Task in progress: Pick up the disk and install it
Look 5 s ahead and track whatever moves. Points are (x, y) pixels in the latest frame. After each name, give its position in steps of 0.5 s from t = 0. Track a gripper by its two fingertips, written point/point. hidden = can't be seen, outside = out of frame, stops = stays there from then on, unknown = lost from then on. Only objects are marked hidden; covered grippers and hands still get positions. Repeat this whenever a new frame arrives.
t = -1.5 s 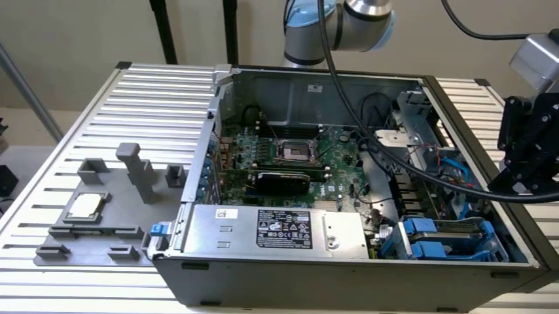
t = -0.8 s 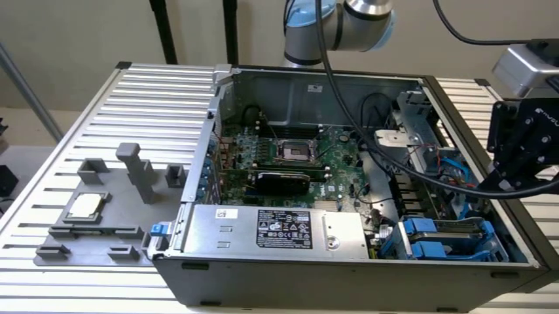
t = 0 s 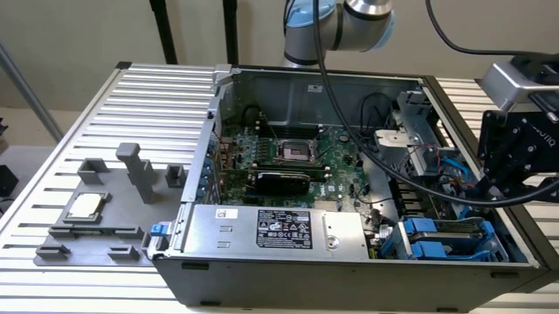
gripper: (477, 195)/(478, 198) (468, 197)/(469, 199) (458, 190)/(467, 204) (450, 186)/(463, 208) (453, 195)/(467, 219) (457, 202)/(472, 228) (465, 204)/(480, 230) (477, 204)/(492, 231) stops

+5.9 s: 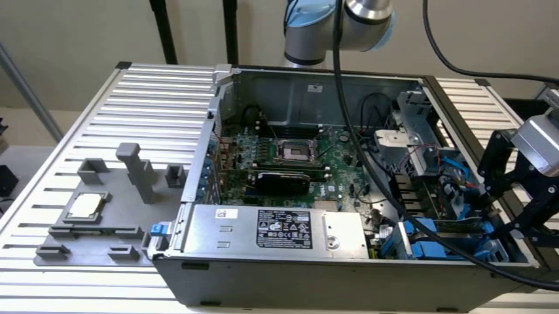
gripper: (477, 207)/(495, 233) (476, 207)/(495, 233) (476, 206)/(496, 232) (477, 209)/(494, 229) (481, 212)/(493, 226) (481, 213)/(493, 227) (485, 218)/(488, 221) (485, 218)/(487, 220) (486, 218)/(487, 219) (482, 211)/(494, 224) (478, 207)/(496, 226)

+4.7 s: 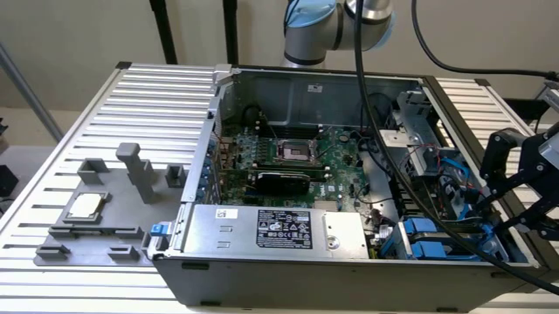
black cable connector: (476, 215) (476, 215) (476, 215) (476, 215) (475, 215) (473, 215) (469, 213) (462, 209) (456, 210) stops
gripper: (480, 208)/(496, 226) (477, 207)/(494, 226) (475, 207)/(491, 225) (476, 208)/(487, 222) (478, 211)/(483, 217) (478, 211)/(482, 216) (472, 209)/(476, 213) (461, 206)/(465, 211) stops

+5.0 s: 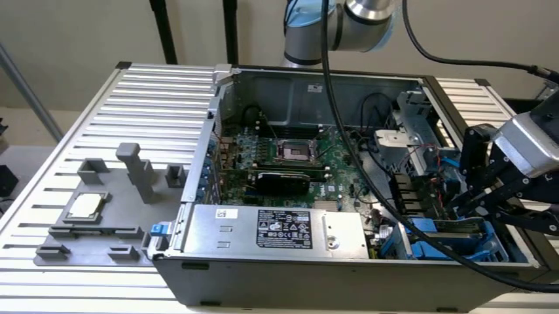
gripper: (458, 204)/(461, 209) (459, 204)/(462, 208) (460, 205)/(463, 210) (461, 209)/(464, 214) (462, 212)/(465, 217) (462, 215)/(465, 220) (458, 217)/(461, 222) stops

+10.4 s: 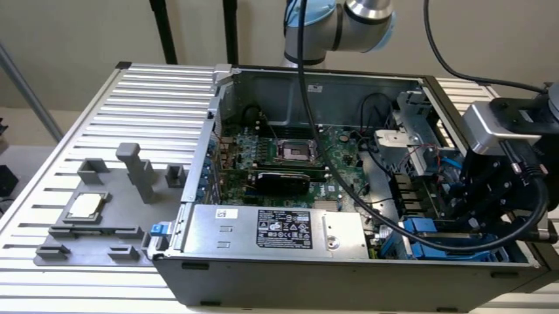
black cable connector: (452, 216) (442, 216) (437, 215) (434, 215) (434, 215) (436, 215) (443, 214) (449, 214) (456, 213) (462, 213) (469, 213)
gripper: (457, 214)/(461, 224) (444, 213)/(448, 223) (434, 212)/(438, 223) (434, 212)/(438, 223) (434, 212)/(438, 223) (434, 212)/(438, 222) (439, 211)/(442, 222) (457, 203)/(461, 214) (469, 193)/(473, 204) (474, 184)/(479, 194) (465, 174)/(474, 193)

